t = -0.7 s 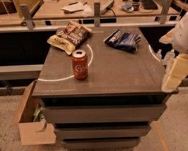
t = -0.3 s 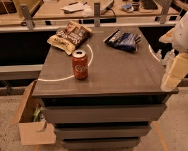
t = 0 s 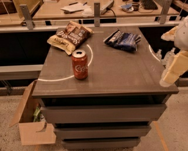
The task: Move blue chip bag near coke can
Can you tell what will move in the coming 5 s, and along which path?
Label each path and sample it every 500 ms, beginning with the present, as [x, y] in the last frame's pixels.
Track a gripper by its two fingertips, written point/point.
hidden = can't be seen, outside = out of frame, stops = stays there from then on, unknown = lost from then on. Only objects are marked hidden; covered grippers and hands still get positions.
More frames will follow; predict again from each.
robot gripper: [163, 84]/[162, 37] [158, 74]/[167, 35] [152, 68]/[169, 36] [147, 65]/[170, 38] [143, 65]/[166, 39] [137, 65]/[161, 41] [132, 63]/[157, 41] [128, 60]/[152, 41] [123, 57]/[147, 40] [120, 54]/[141, 40] [123, 50]/[134, 42]

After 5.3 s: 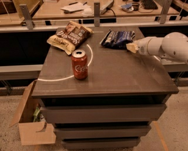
blue chip bag: [118, 40] [120, 43] [121, 46] [117, 52] [114, 60] [110, 59] [106, 61] [104, 61] [104, 61] [106, 62] [106, 62]
red coke can: [80, 65] [80, 65] [80, 65] [80, 65] [80, 65] [80, 65] [78, 65] [76, 65] stops
robot gripper: [127, 46]/[129, 44] [130, 47]/[132, 45] [133, 47]/[135, 45] [130, 55]/[131, 52] [128, 64]/[130, 61] [124, 63]/[126, 60] [120, 64]/[122, 61] [117, 65]/[119, 61] [118, 64]/[120, 61] [120, 67]/[126, 54] [131, 63]/[143, 44]

